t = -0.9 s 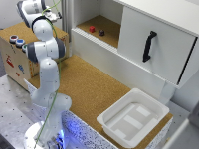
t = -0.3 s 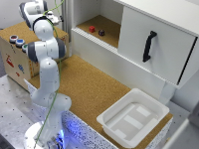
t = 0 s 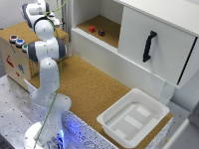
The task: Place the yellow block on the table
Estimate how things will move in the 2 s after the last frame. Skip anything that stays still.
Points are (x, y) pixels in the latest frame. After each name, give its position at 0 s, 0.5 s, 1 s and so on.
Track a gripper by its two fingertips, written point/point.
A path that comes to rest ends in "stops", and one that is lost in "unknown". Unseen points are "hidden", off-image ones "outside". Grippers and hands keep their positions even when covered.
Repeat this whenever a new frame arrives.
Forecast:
yellow block: hidden hidden (53, 38) (60, 49) (64, 62)
gripper: (51, 33)/(40, 35) (49, 34)/(45, 35) (54, 34)/(50, 35) (62, 45)/(58, 45) (67, 60)/(64, 59)

